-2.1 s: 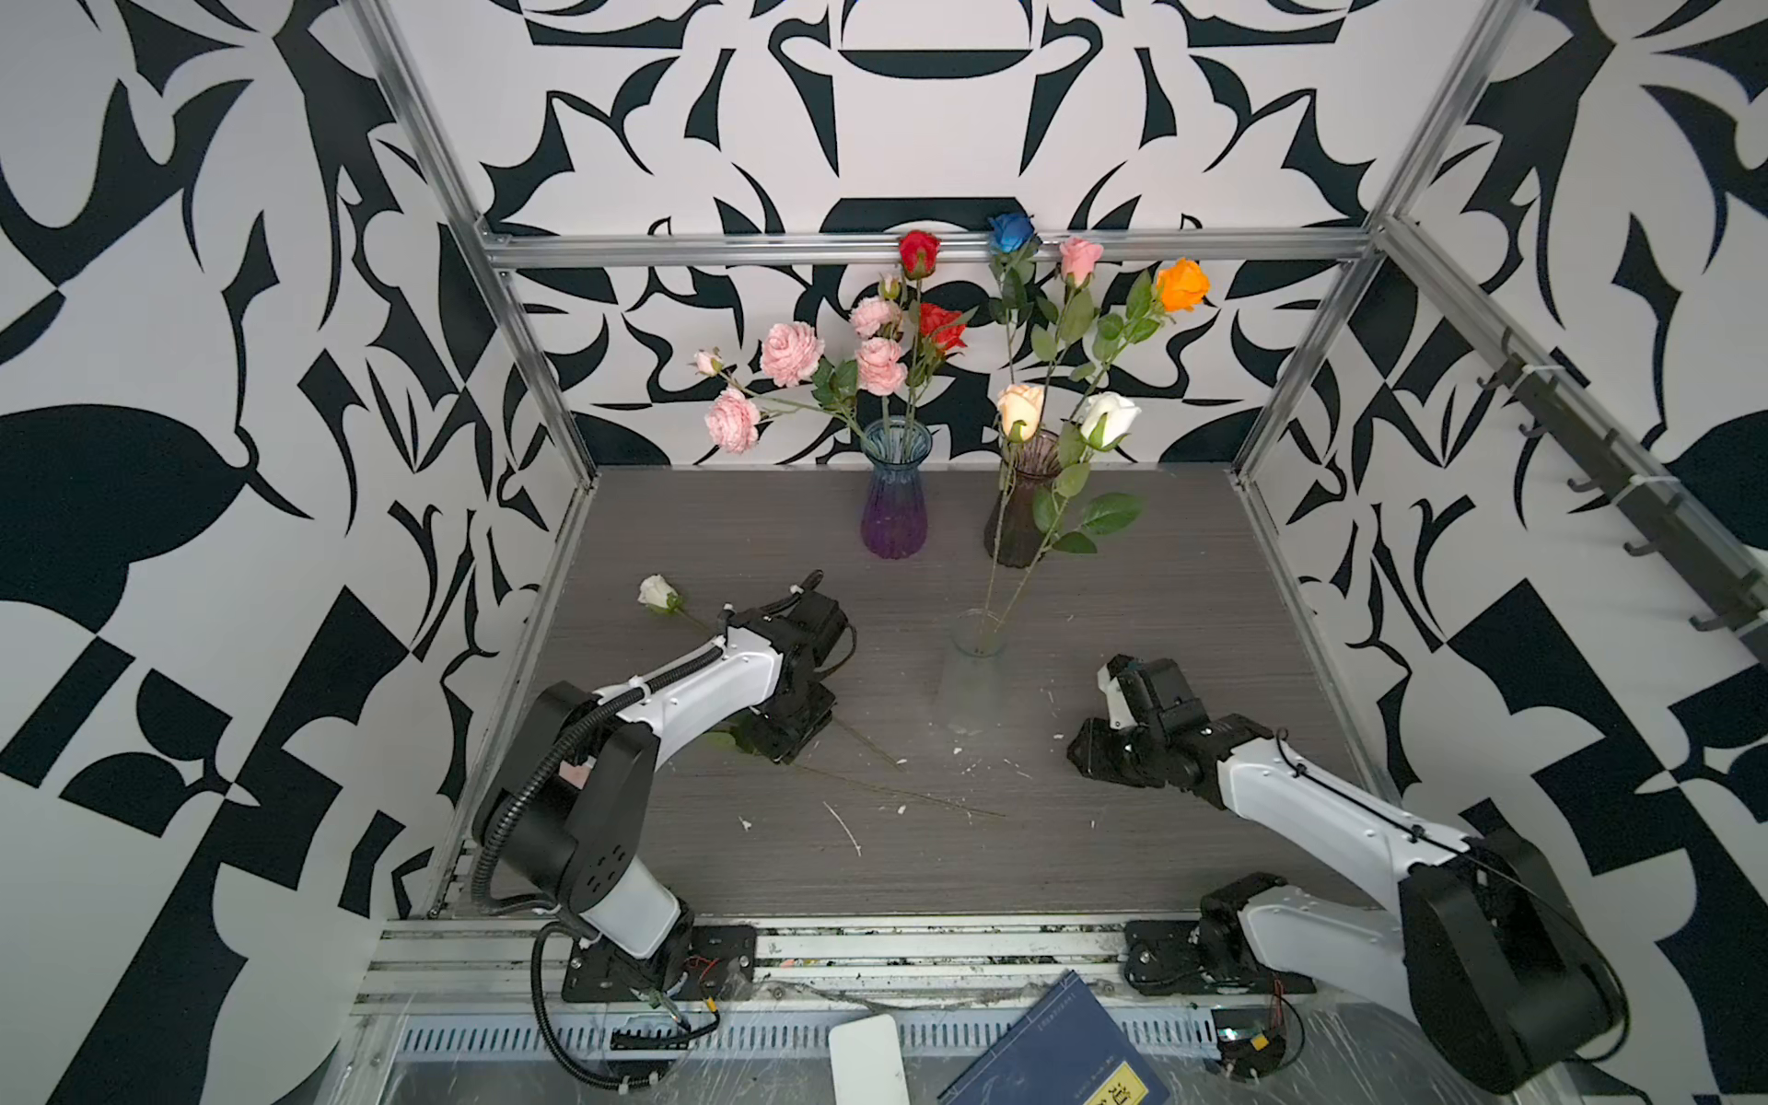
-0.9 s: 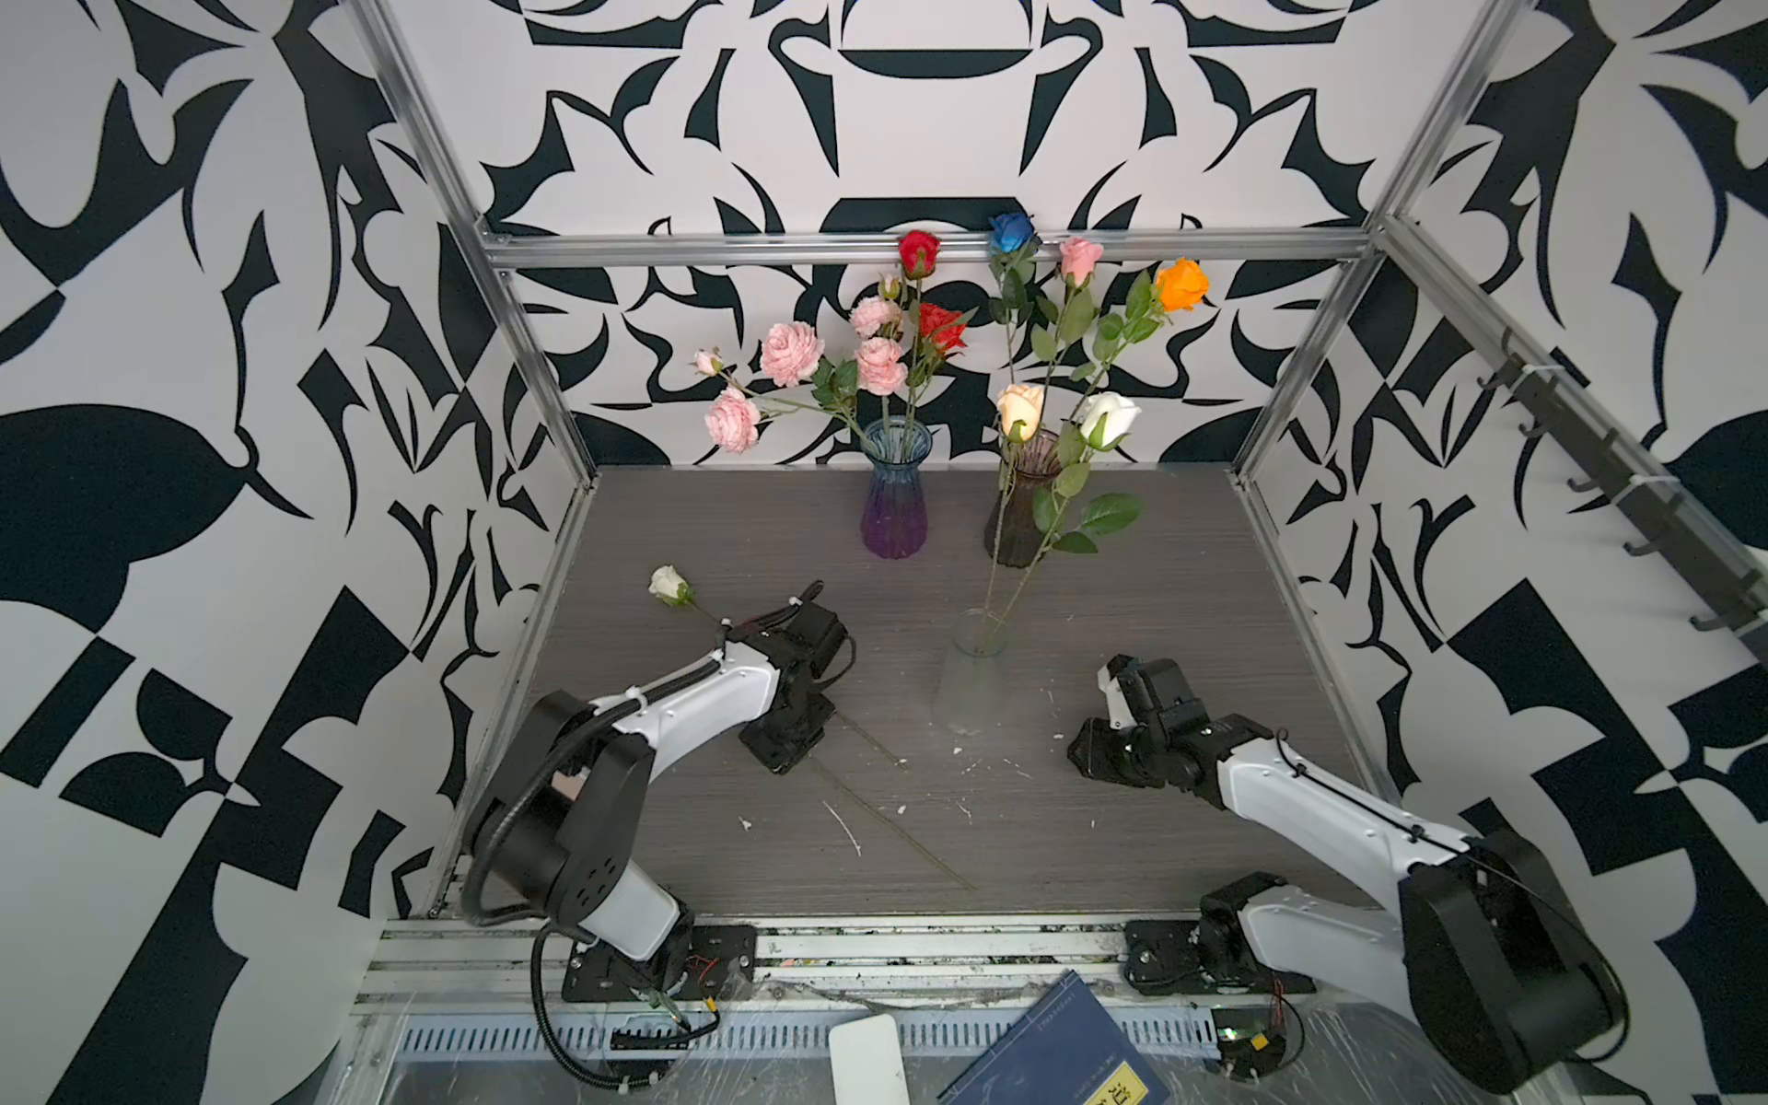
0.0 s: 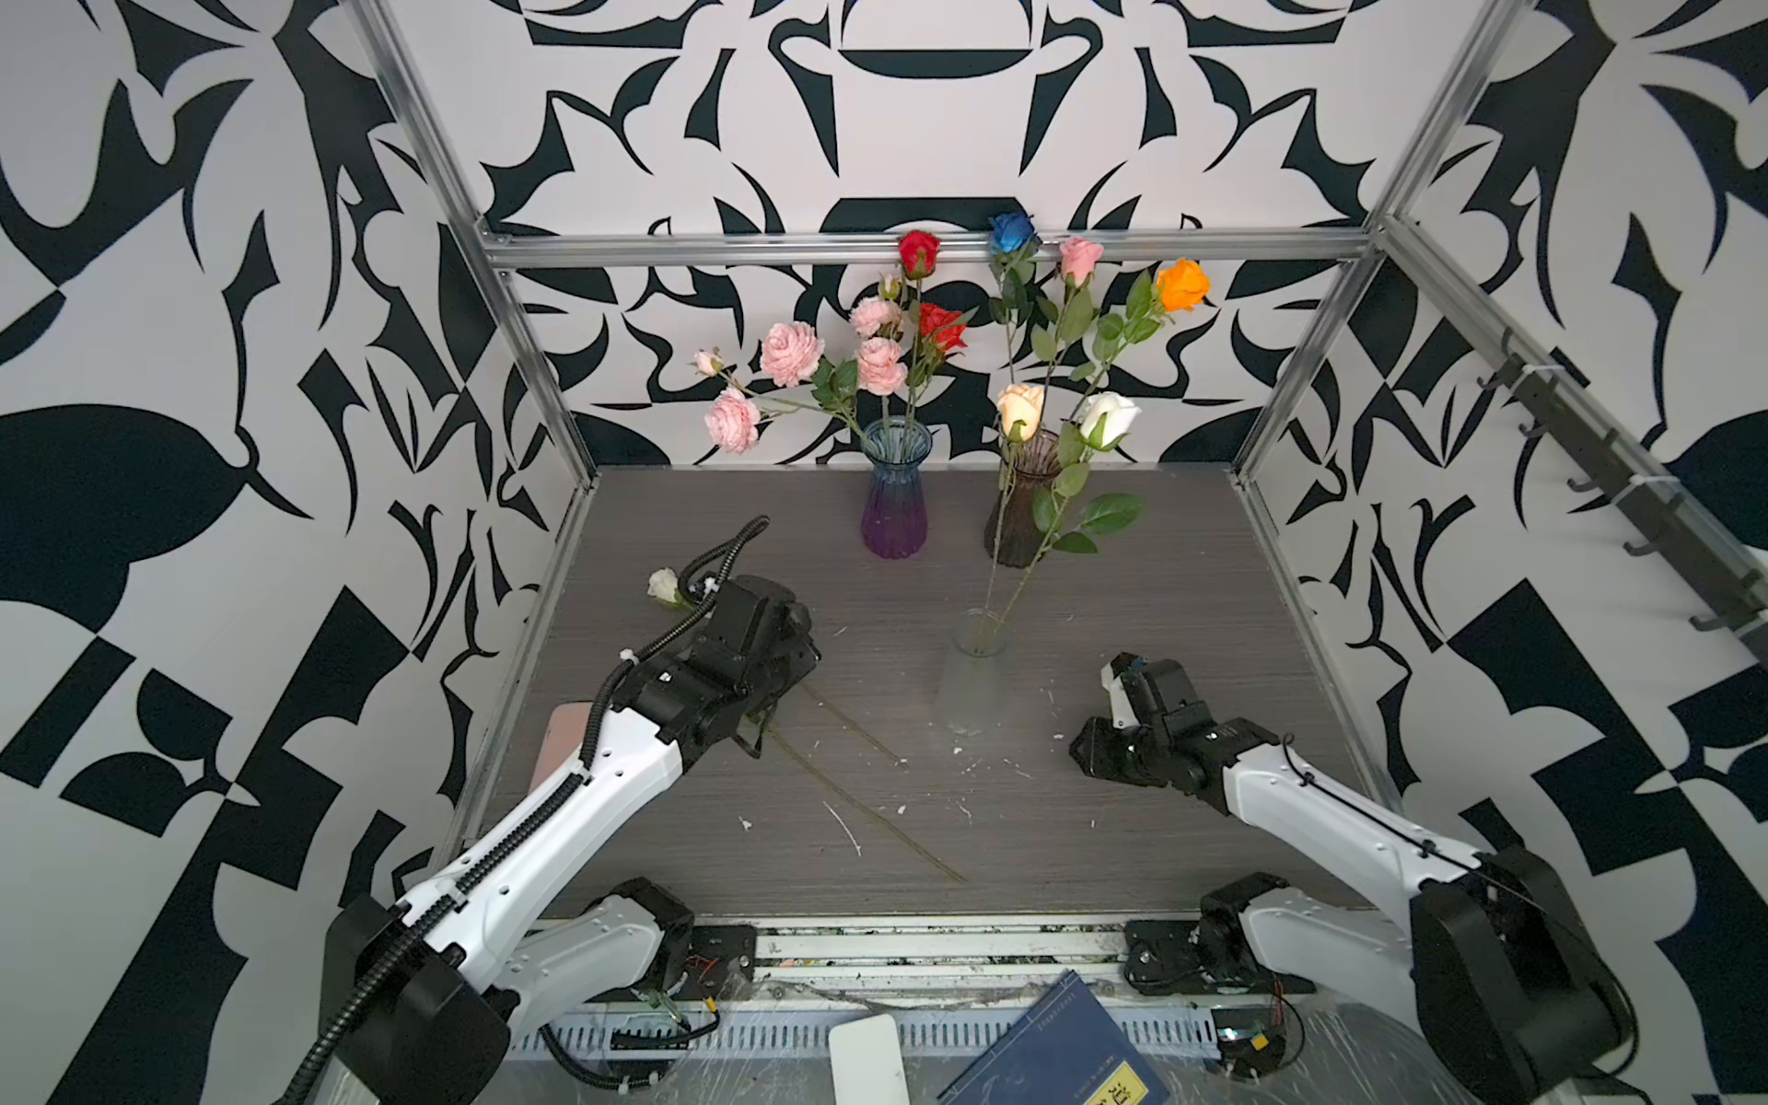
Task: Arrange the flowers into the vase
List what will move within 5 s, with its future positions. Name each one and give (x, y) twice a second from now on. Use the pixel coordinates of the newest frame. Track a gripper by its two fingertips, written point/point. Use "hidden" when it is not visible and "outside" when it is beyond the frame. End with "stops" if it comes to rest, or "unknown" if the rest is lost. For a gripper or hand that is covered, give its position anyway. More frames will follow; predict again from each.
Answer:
robot's left gripper: (793, 650)/(803, 642) (771, 715)/(785, 703) (775, 746)/(788, 735) (777, 752)/(788, 743) (782, 750)/(788, 744) (777, 726)/(777, 726) (759, 651)/(767, 643) (753, 727)/(809, 678) (762, 762)/(793, 732) (782, 763)/(799, 745) (787, 757)/(794, 750)

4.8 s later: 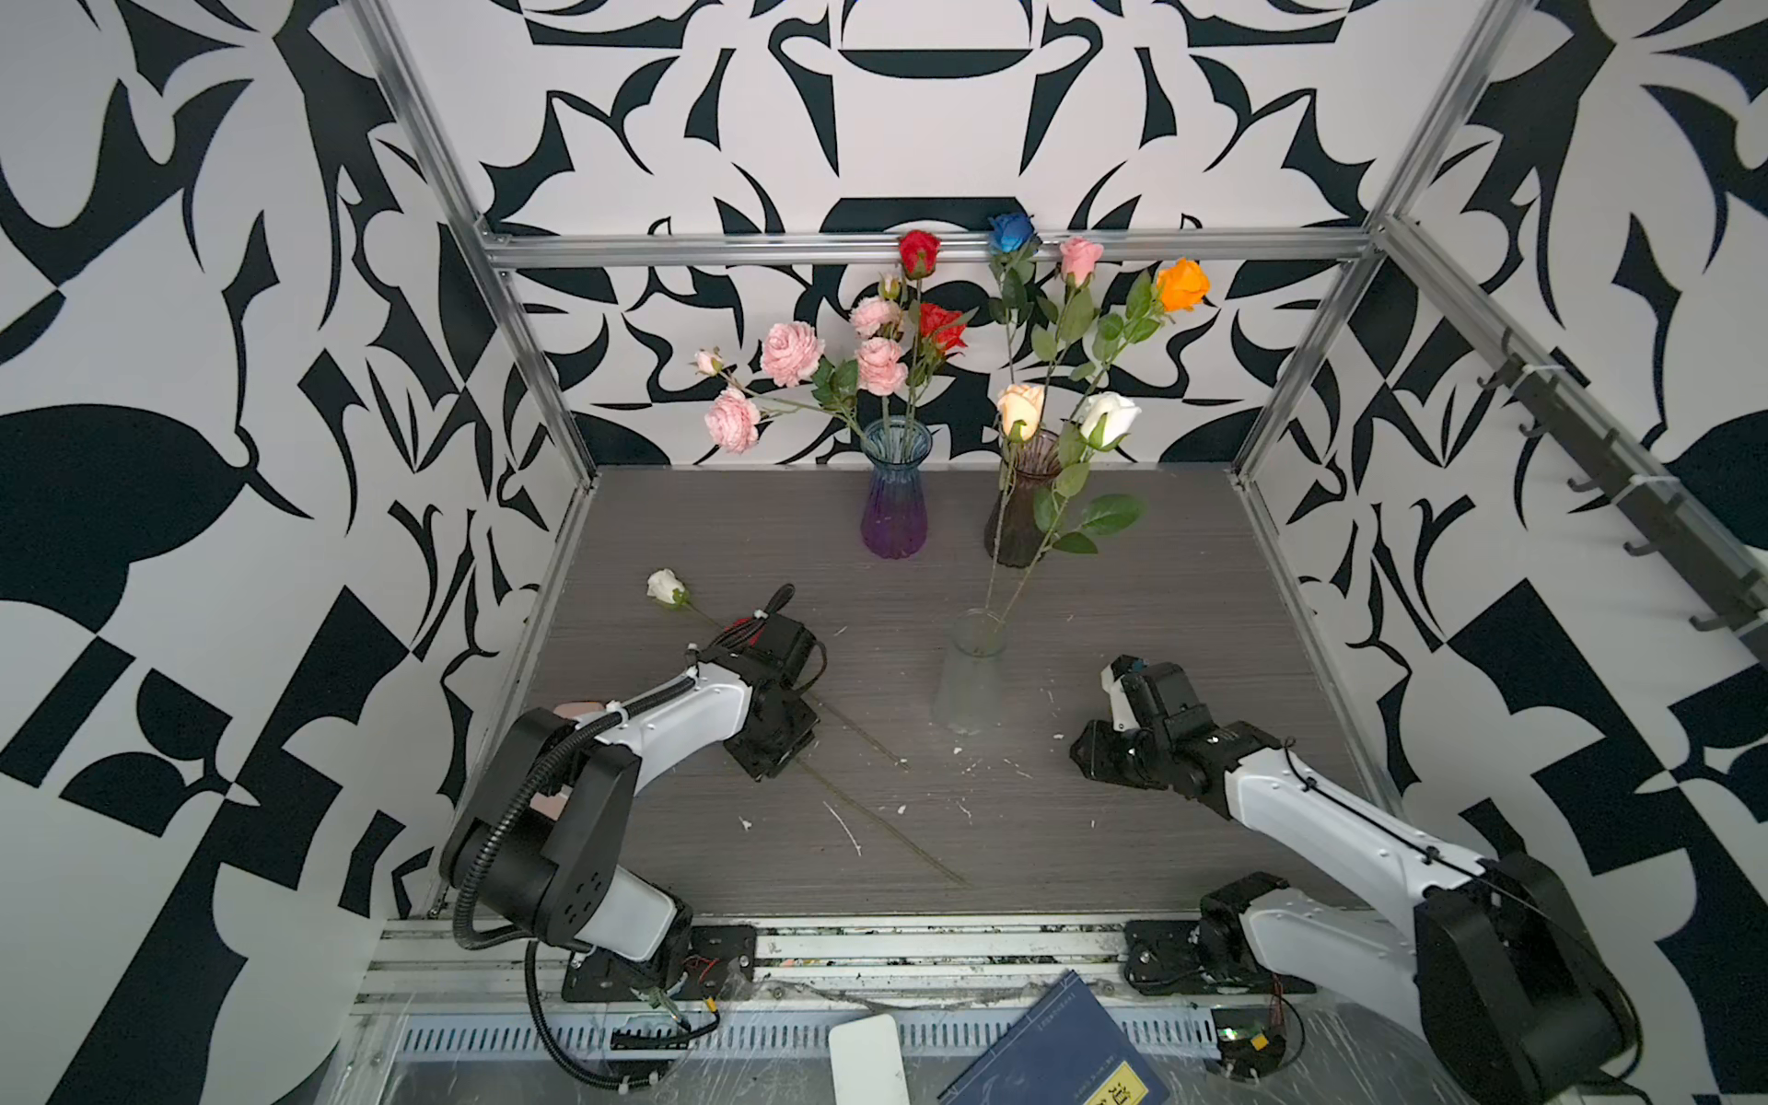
red rose with leafy stem: (823, 754) (823, 754) (807, 718) (774, 661) (727, 564) (751, 494) (791, 471) (845, 450) (857, 443) (871, 439) (896, 460)
robot's left gripper: (784, 759)/(796, 747) (789, 751)/(792, 748) (774, 720)/(775, 719) (751, 669)/(752, 668) (708, 583)/(709, 582) (742, 508)/(743, 507) (788, 476)/(789, 476) (844, 469)/(845, 469) (871, 478)/(872, 478) (867, 446)/(867, 447) (879, 452)/(880, 453)

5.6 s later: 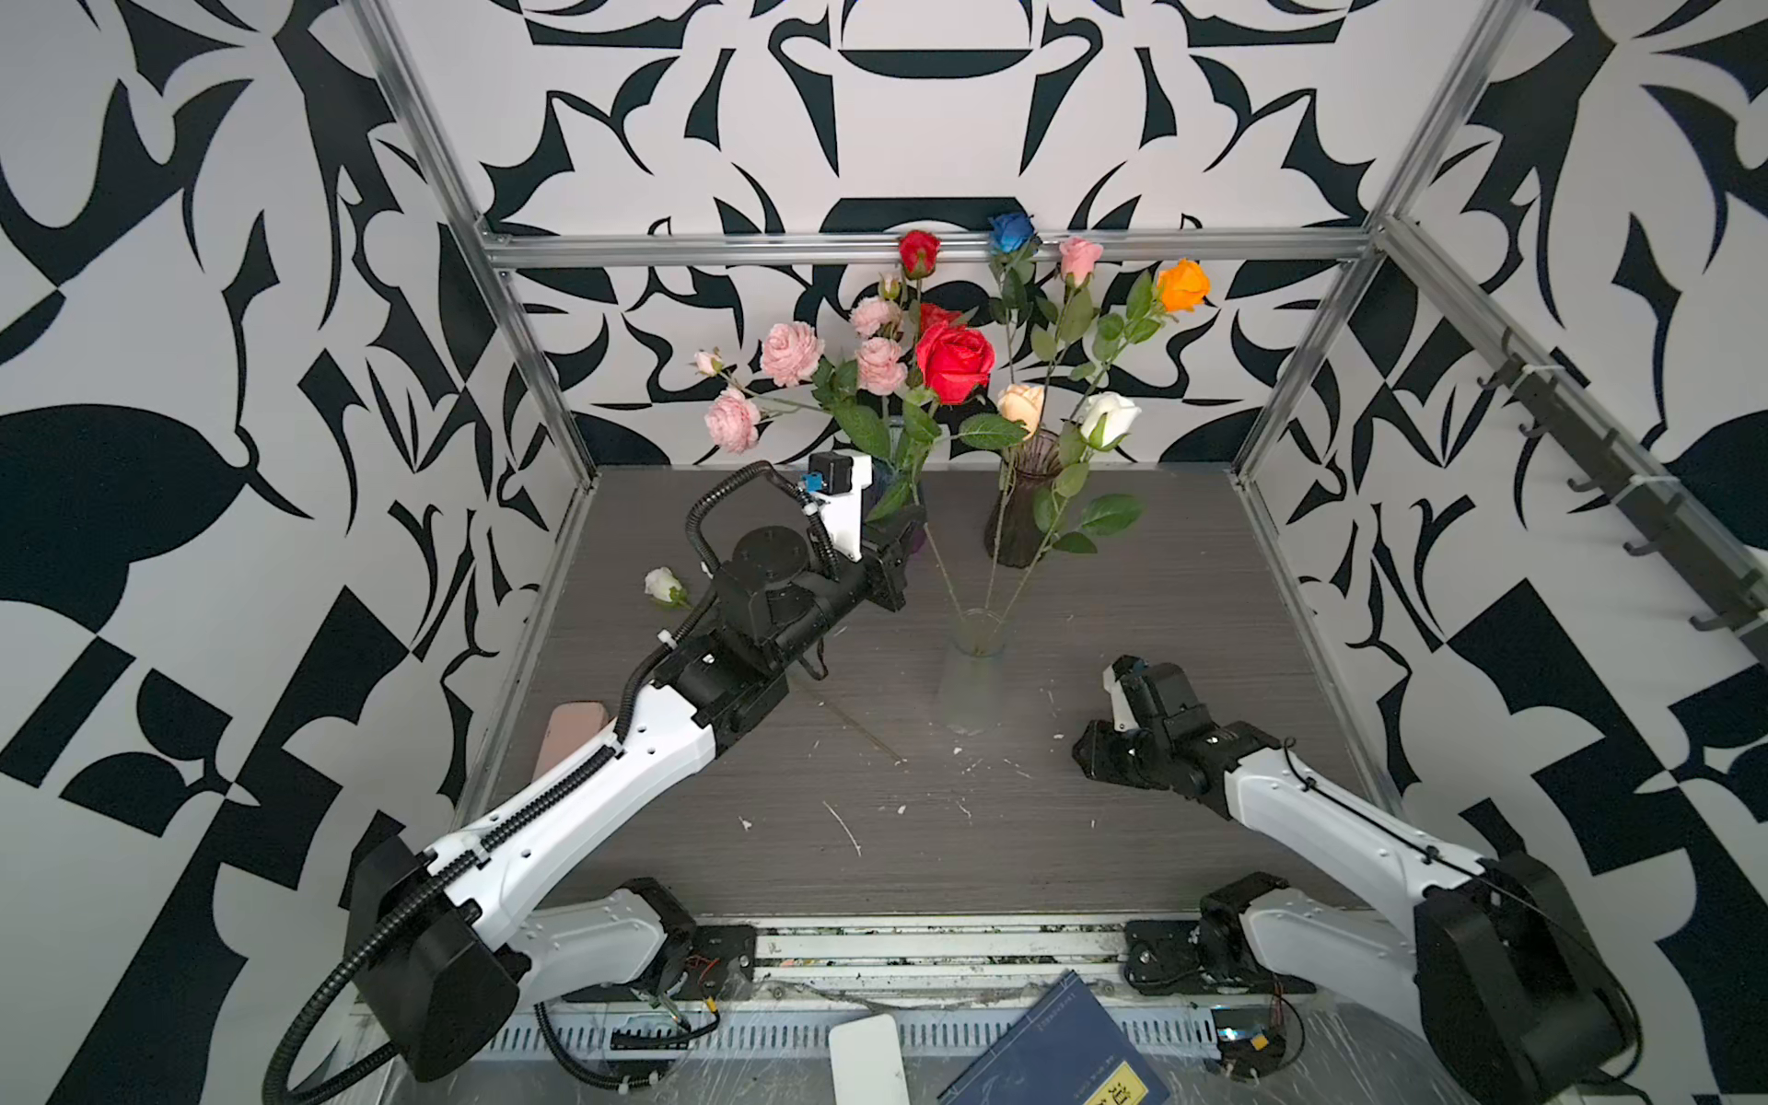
red rose with leafy stem: (928, 486) (990, 532) (1044, 550) stops
white rose with bare stem: (773, 666) (773, 666) (773, 666) (773, 666) (773, 666) (773, 666) (773, 666) (775, 666) (765, 676) (746, 693) (707, 655)
robot's left gripper: (920, 509)/(921, 509) (936, 544)/(940, 545) (928, 547)/(947, 551) (916, 559)/(940, 562) (780, 665)/(800, 651) (740, 672)/(755, 658) (713, 653)/(732, 637) (711, 643)/(730, 629) (716, 642)/(726, 636) (709, 649)/(710, 648) (686, 610)/(687, 609)

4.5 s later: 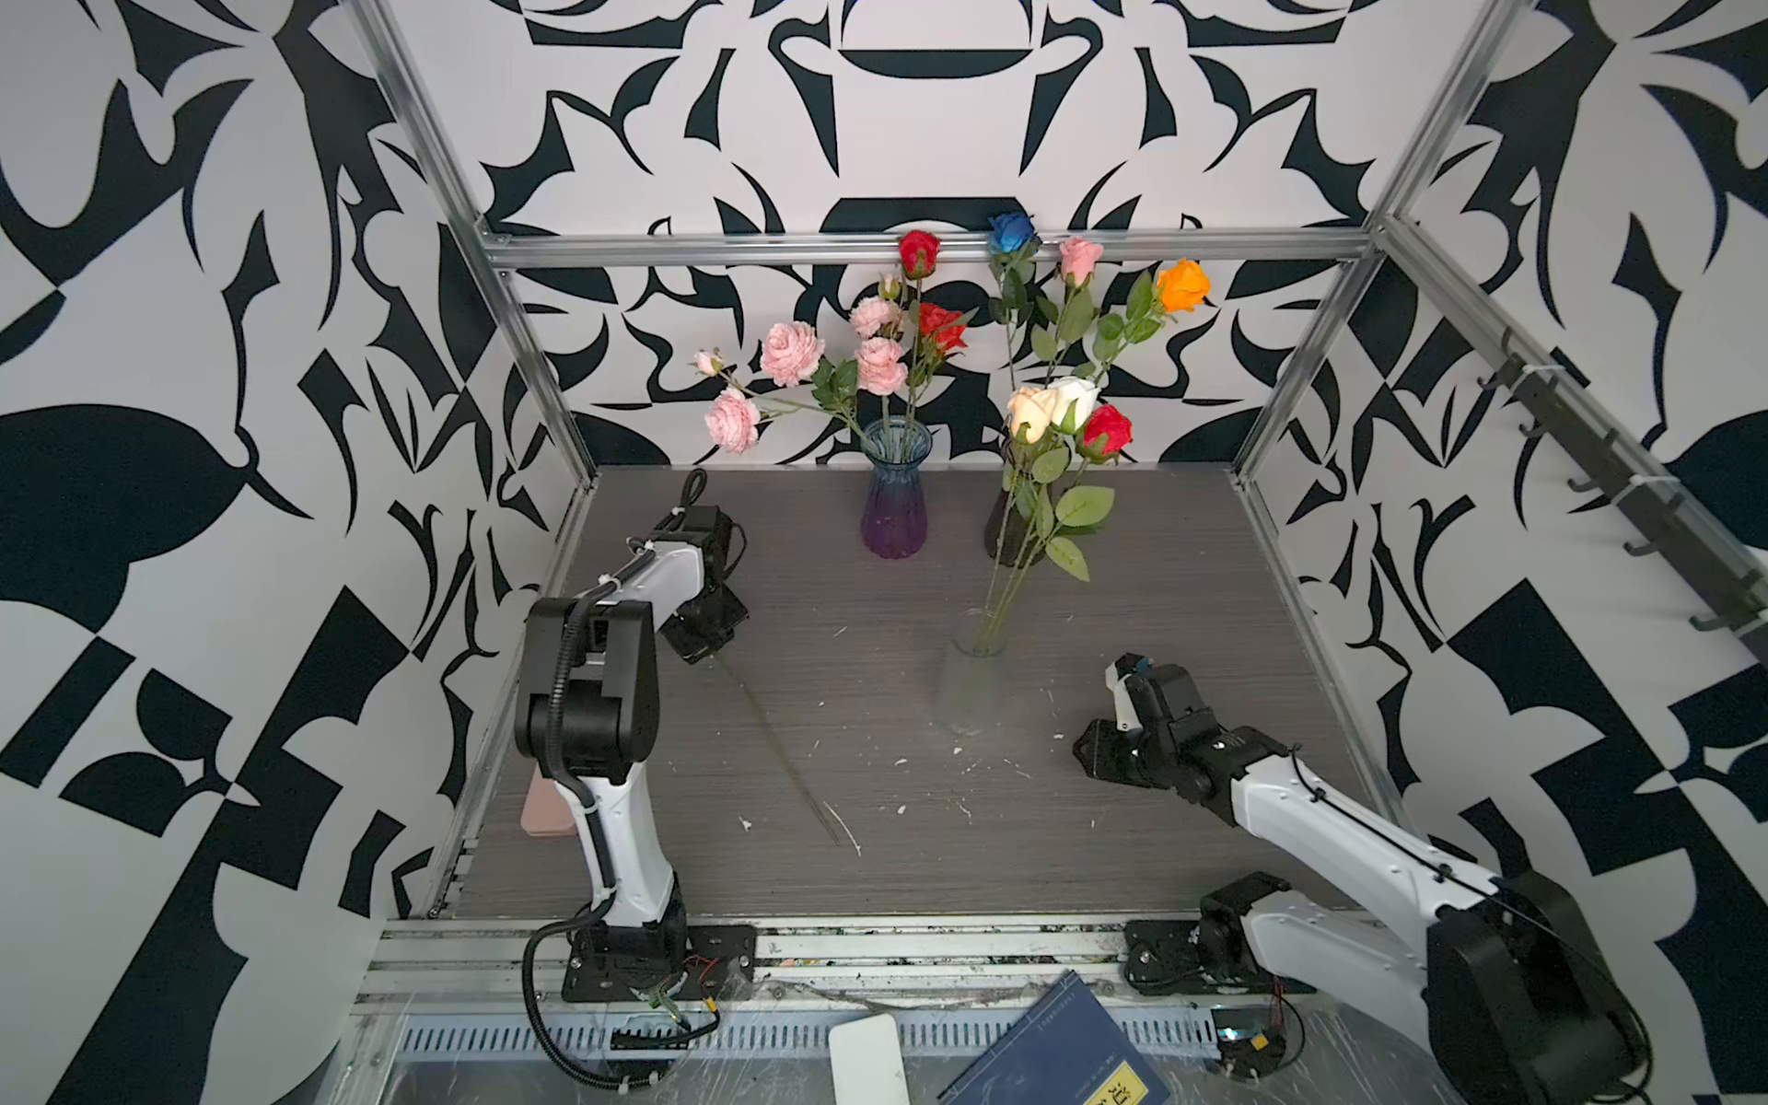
white rose with bare stem: (746, 693) (707, 655) (682, 591) (772, 597) (861, 602) (950, 608) (953, 606) (958, 603) (970, 591) (986, 511) (999, 448)
robot's left gripper: (709, 649)/(710, 648) (686, 610)/(687, 609) (683, 583)/(683, 582) (729, 548)/(730, 548) (812, 547)/(813, 547) (955, 584)/(955, 584) (964, 582)/(965, 582) (963, 581)/(964, 581) (938, 567)/(957, 591) (850, 641)/(885, 666) (858, 648)/(894, 666)
robot's right gripper: (1075, 749)/(1096, 753) (1071, 764)/(1092, 767) (1068, 762)/(1089, 765) (1113, 679)/(1136, 685) (1113, 615)/(1139, 618) (970, 632)/(995, 624) (956, 630)/(968, 623) (945, 628)/(952, 620) (956, 618)/(957, 617) (1008, 492)/(1009, 491) (984, 447)/(986, 445)

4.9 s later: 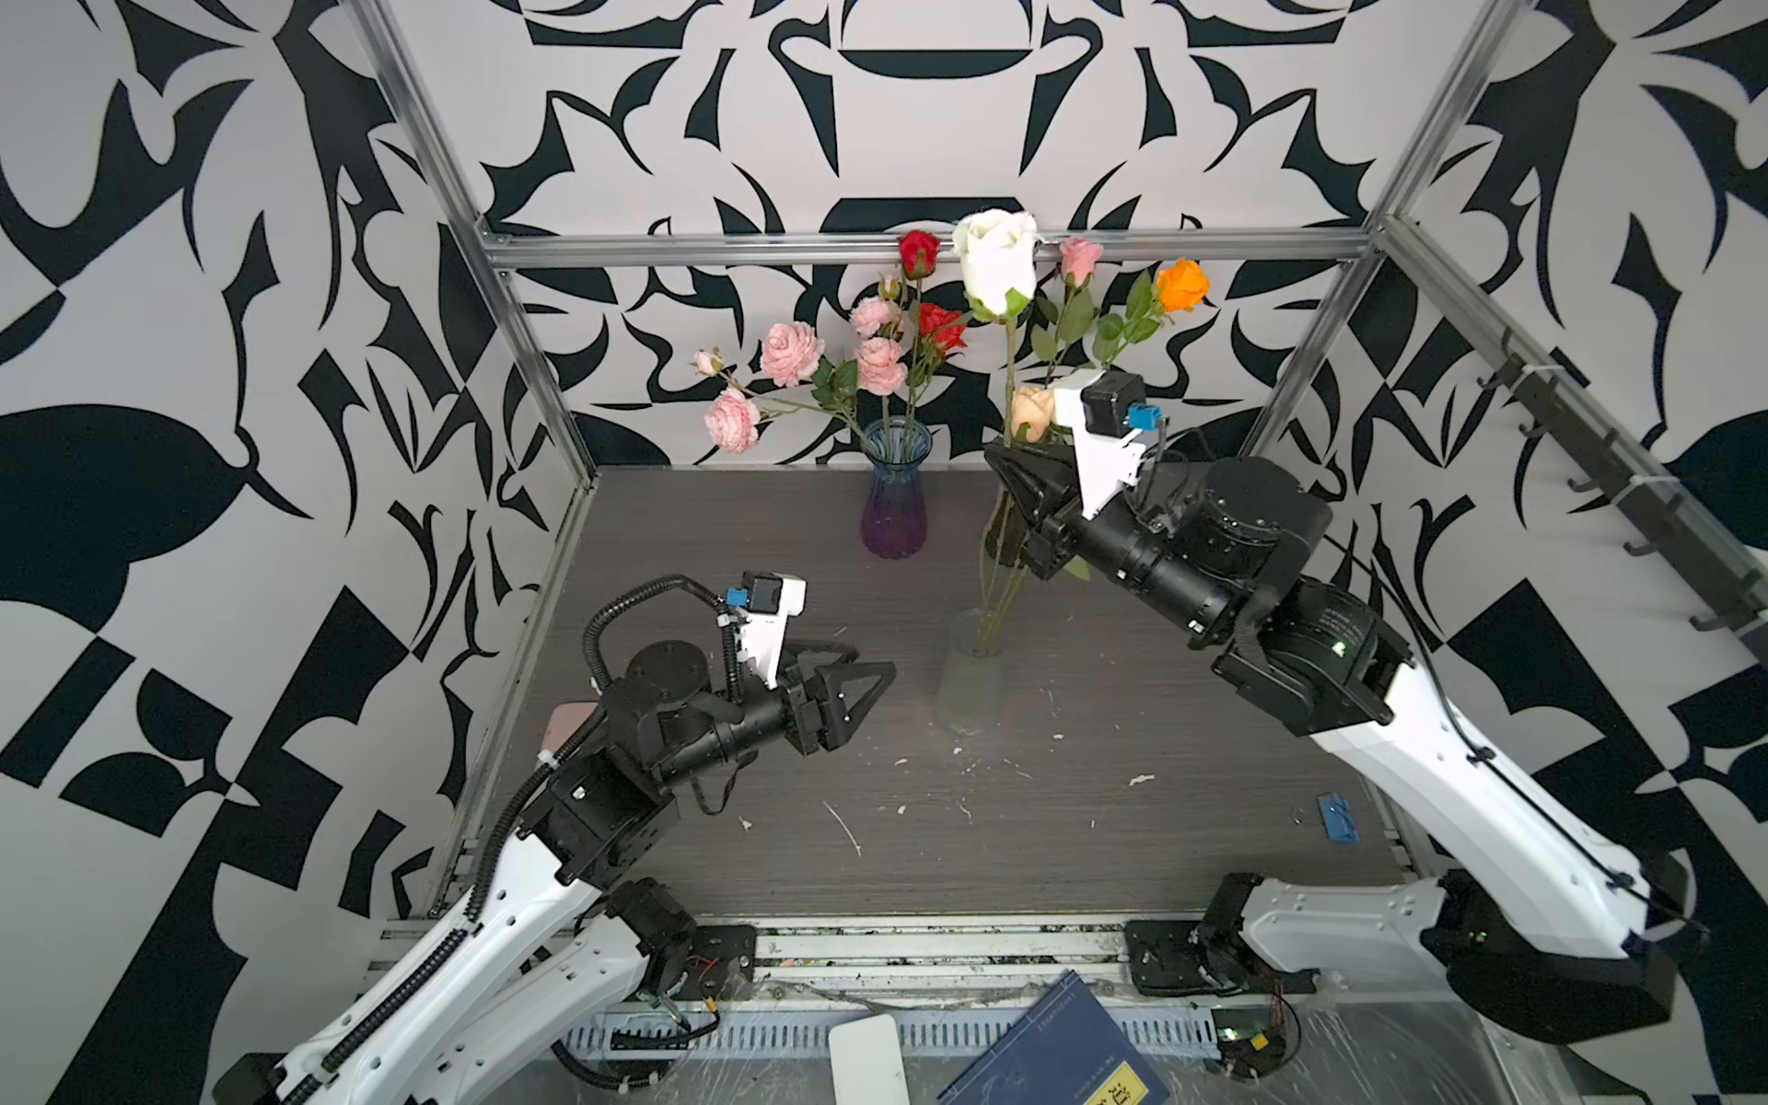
white rose with bare stem: (1000, 448) (993, 465) (987, 499) (989, 526) (983, 549) (956, 572) (929, 566) stops
robot's left gripper: (857, 648)/(893, 667) (856, 648)/(891, 666) (859, 648)/(894, 666) (860, 649)/(895, 666) (858, 648)/(893, 666) (857, 648)/(892, 667) (869, 653)/(901, 668) (903, 639)/(938, 644) (914, 647)/(947, 648) stops
robot's right gripper: (987, 449)/(988, 448) (979, 461)/(981, 460) (987, 501)/(988, 500) (986, 524)/(988, 523) (974, 538)/(985, 533) (969, 543)/(995, 531) (1034, 545)/(1060, 535) (1092, 628)/(1115, 625) (1022, 658)/(1039, 670) (1001, 645)/(1018, 661) (1003, 638)/(1019, 652)

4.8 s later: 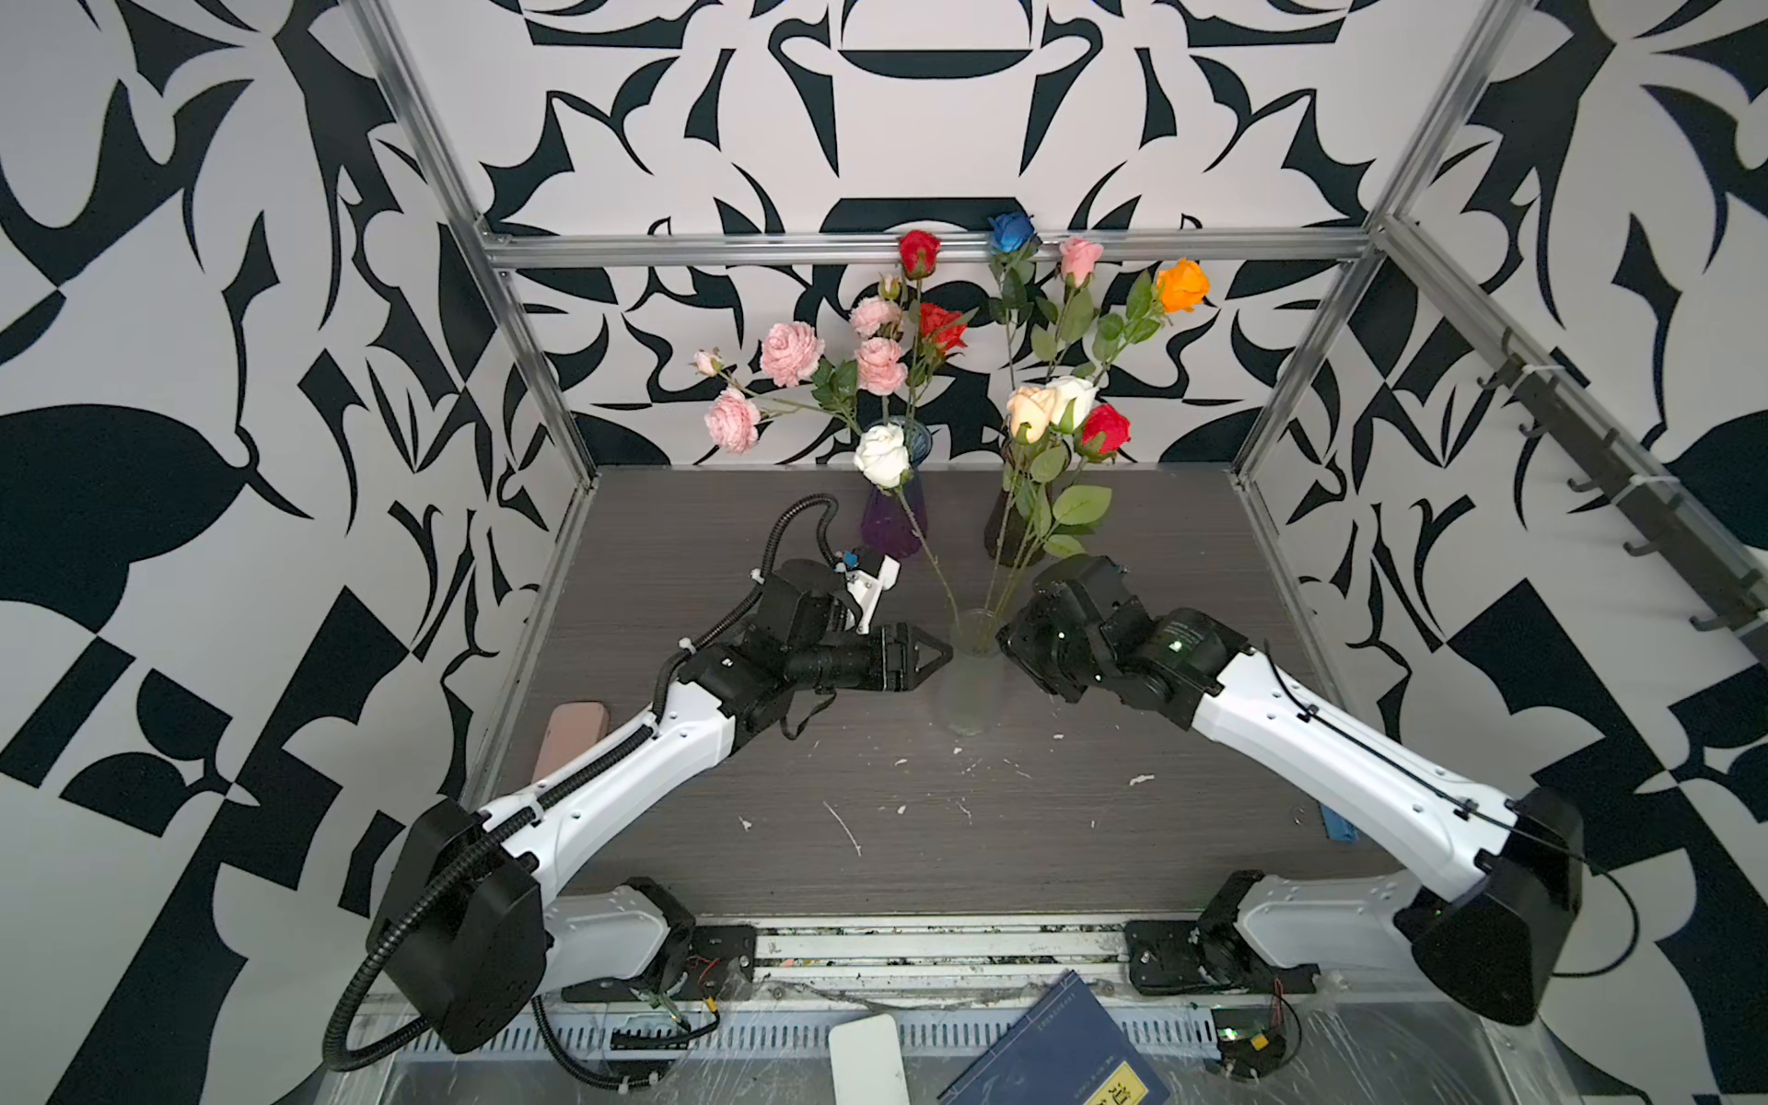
red rose with leafy stem: (1047, 544) (1043, 542) (1066, 552) (1083, 547) (1117, 521) (1135, 505) (1179, 502) (1211, 496) (1215, 482) (1220, 471) (1226, 467)
white rose with bare stem: (931, 564) (931, 564) (982, 568) (1050, 566) (1103, 540) (1125, 522) (1172, 519) (1208, 513) (1210, 499) (1217, 485) (1221, 481)
clear glass vase: (970, 671) (970, 671) (973, 673) (992, 677) (1063, 656) (1096, 635) (1125, 632) (1147, 626) (1149, 612) (1156, 601) (1160, 595)
cream rose: (1008, 539) (1006, 539) (1033, 547) (1050, 547) (1093, 524) (1114, 508) (1158, 505) (1191, 499) (1193, 485) (1198, 471) (1204, 467)
white rose with leafy stem: (1030, 533) (1028, 533) (1052, 542) (1069, 539) (1109, 513) (1125, 500) (1169, 497) (1202, 491) (1204, 477) (1207, 466) (1212, 462)
robot's right gripper: (1002, 635)/(1019, 651) (1003, 638)/(1015, 650) (1004, 641)/(1014, 649) (1039, 647)/(1044, 650) (1097, 622)/(1102, 624) (1131, 601)/(1136, 603) (1181, 600)/(1185, 603) (1193, 595)/(1197, 598) (1196, 575)/(1200, 578) (1202, 559)/(1206, 562) (1207, 552)/(1212, 556)

